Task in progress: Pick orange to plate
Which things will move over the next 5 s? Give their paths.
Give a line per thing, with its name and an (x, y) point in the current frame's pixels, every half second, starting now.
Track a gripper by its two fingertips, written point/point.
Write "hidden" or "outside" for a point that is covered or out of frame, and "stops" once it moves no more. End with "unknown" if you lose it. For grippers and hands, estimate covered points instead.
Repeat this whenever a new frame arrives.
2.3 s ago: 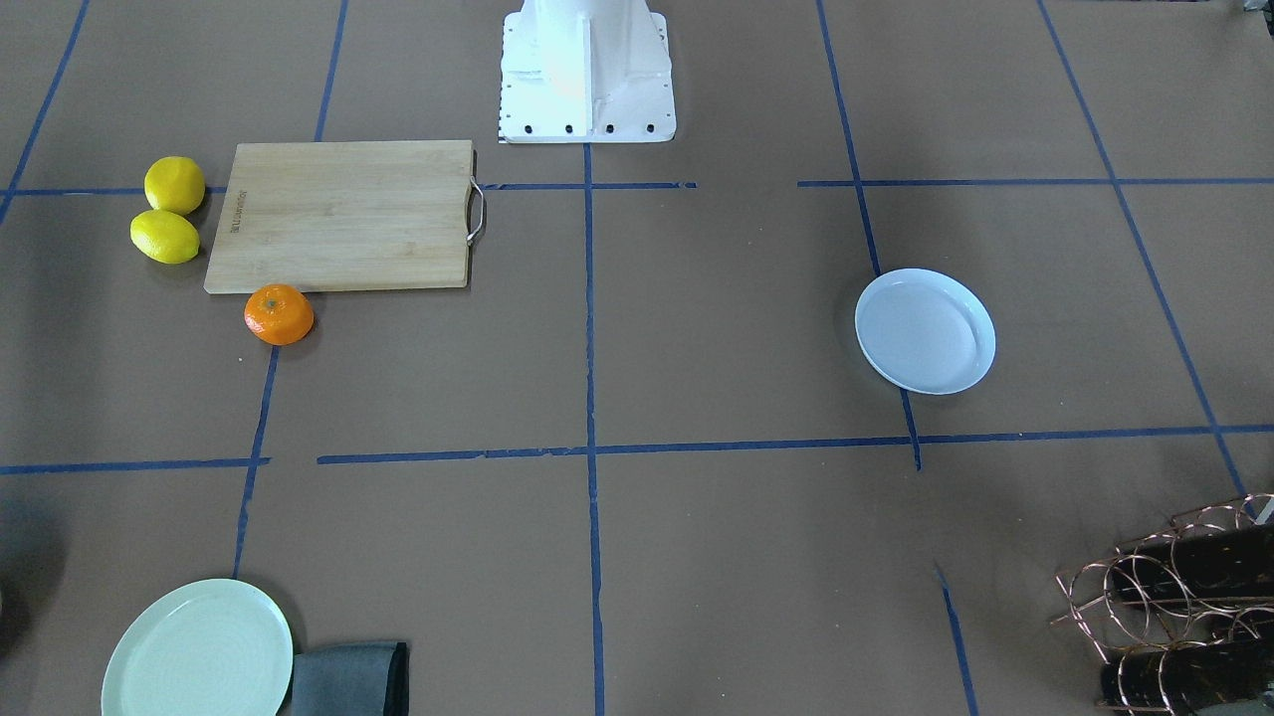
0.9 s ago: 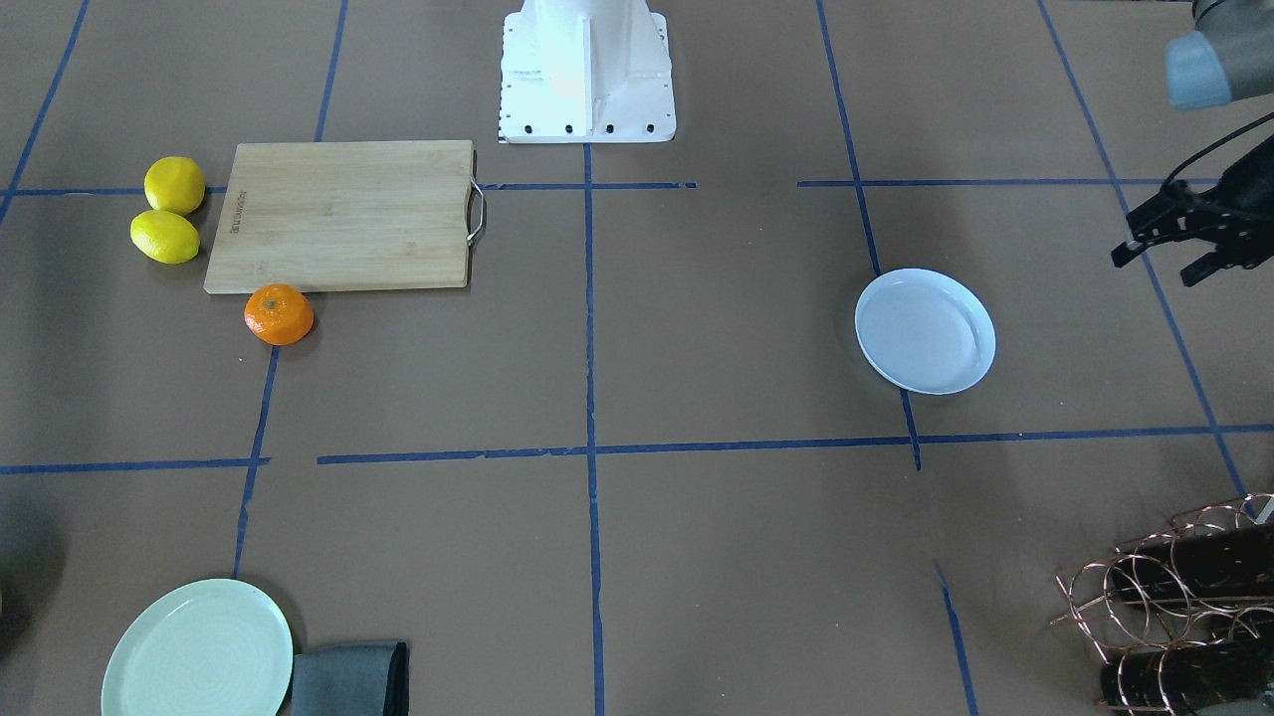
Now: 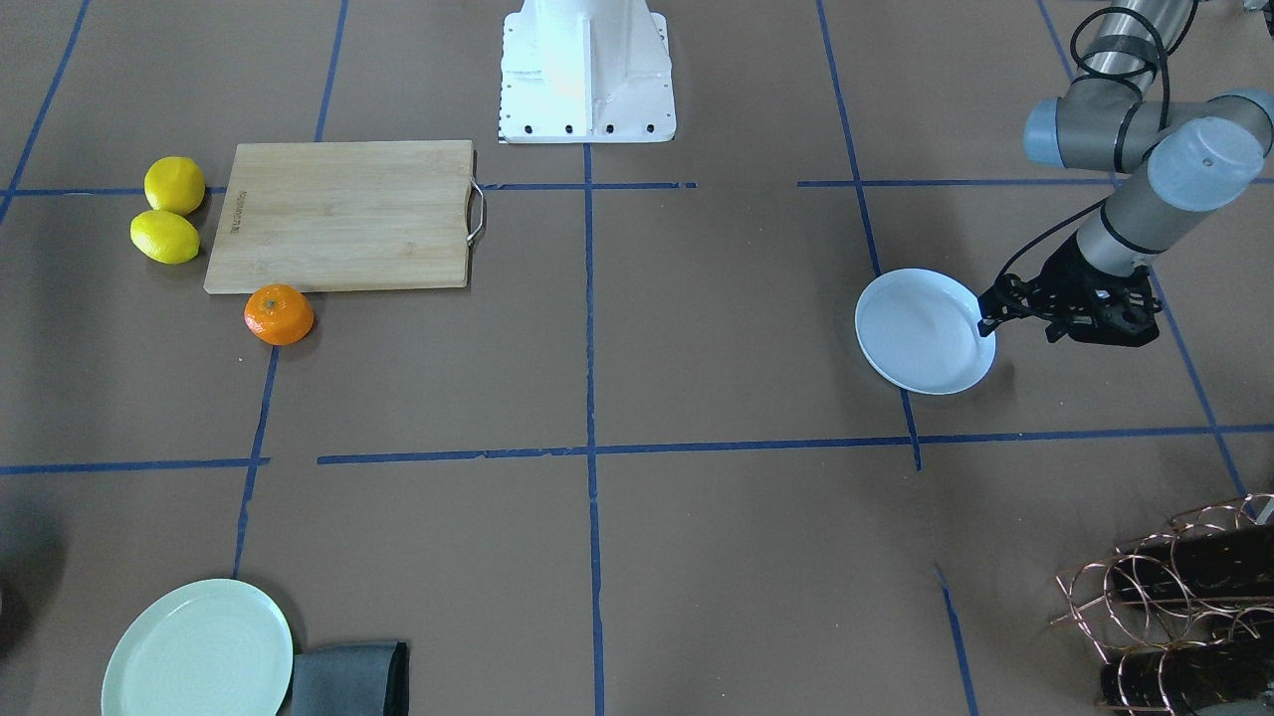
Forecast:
light blue plate: (924, 330) (924, 330) (924, 330) (855, 333) (754, 337) (652, 341) (611, 348) (594, 354) stops
robot's left gripper: (1045, 338)/(983, 332) (1025, 349)/(968, 342) (1005, 350)/(972, 346) (981, 344)/(978, 343) (896, 336)/(894, 335) (723, 334)/(721, 334) (671, 355)/(670, 355) (660, 351)/(658, 351) (652, 350)/(649, 350) (669, 348)/(625, 340) (716, 344)/(670, 337)
robot's right gripper: outside outside outside outside outside outside outside outside outside (30, 316)/outside (225, 332)/(147, 344)

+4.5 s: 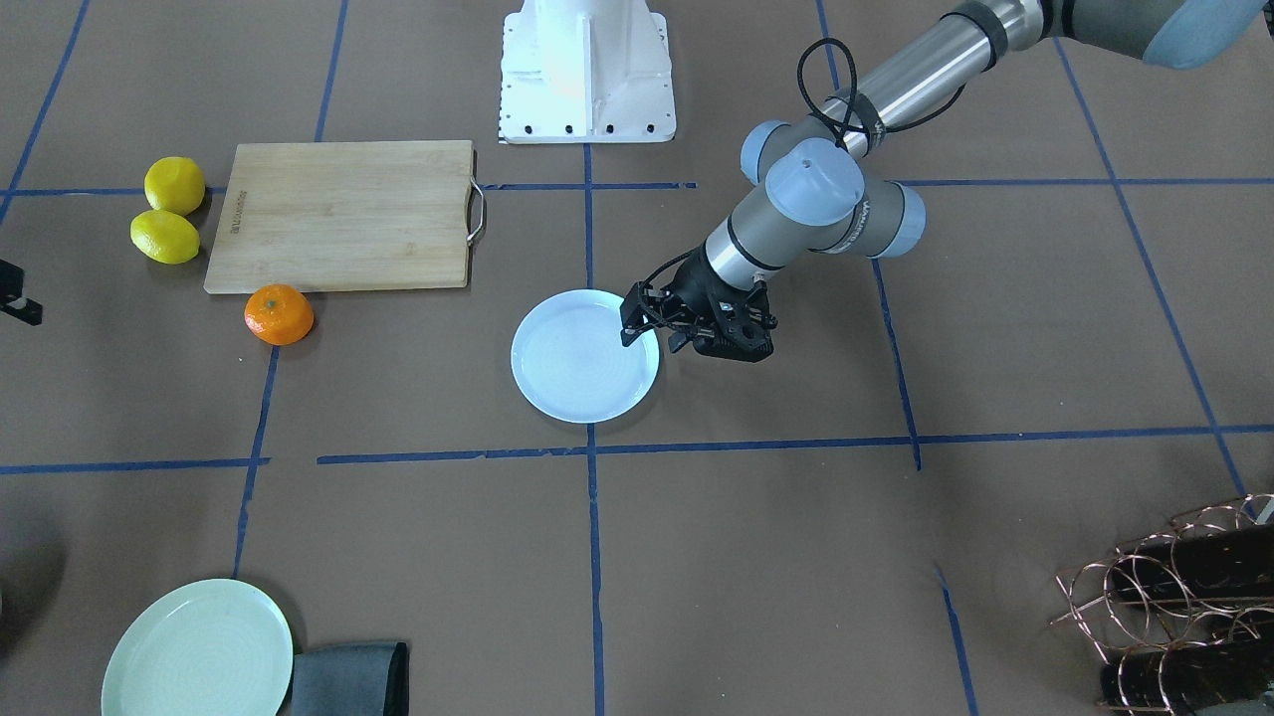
orange: (279, 314) (279, 314) (279, 314) (279, 314) (279, 314) (350, 317) (427, 320) (500, 327) (565, 340) (576, 345) (578, 348)
robot's left gripper: (669, 347)/(625, 340) (716, 344)/(671, 337) (735, 345)/(689, 338) (736, 345)/(691, 339) (736, 343)/(690, 336) (736, 341)/(689, 334) (771, 311)/(724, 298) (862, 290)/(816, 274) (900, 293)/(847, 276) stops
robot's right gripper: (32, 316)/outside (226, 332)/(148, 344) (296, 311)/(223, 318) (310, 309)/(239, 314) (313, 312)/(242, 317) (315, 313)/(256, 317) (400, 313)/(344, 319) (564, 337)/(508, 337) (608, 348)/(552, 346) stops

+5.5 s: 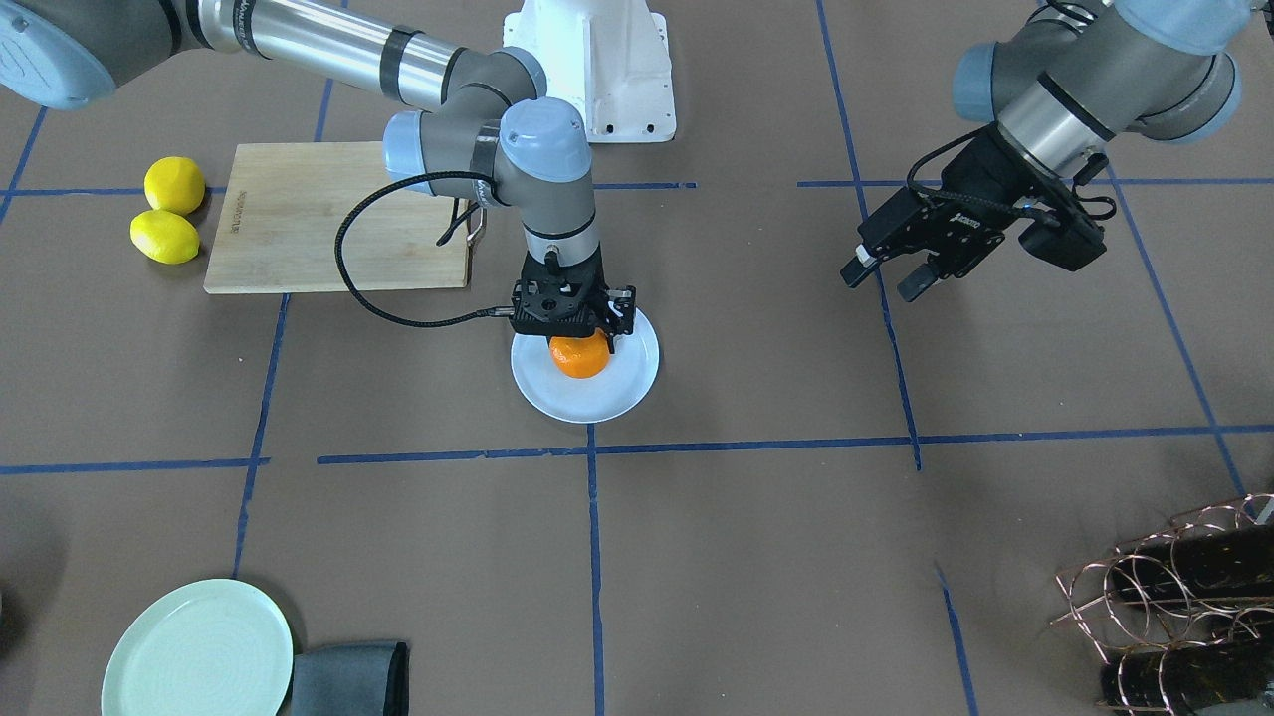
robot's left gripper: (900, 296)/(848, 280) (897, 297)/(845, 282) (896, 299)/(843, 284) (977, 310)/(917, 293) (1198, 310)/(1120, 288) outside outside outside outside stops
robot's right gripper: (612, 355)/(560, 351) (620, 351)/(553, 347) (605, 333)/(534, 331) (429, 316)/(355, 318) (125, 341)/(39, 352) outside outside outside outside outside outside

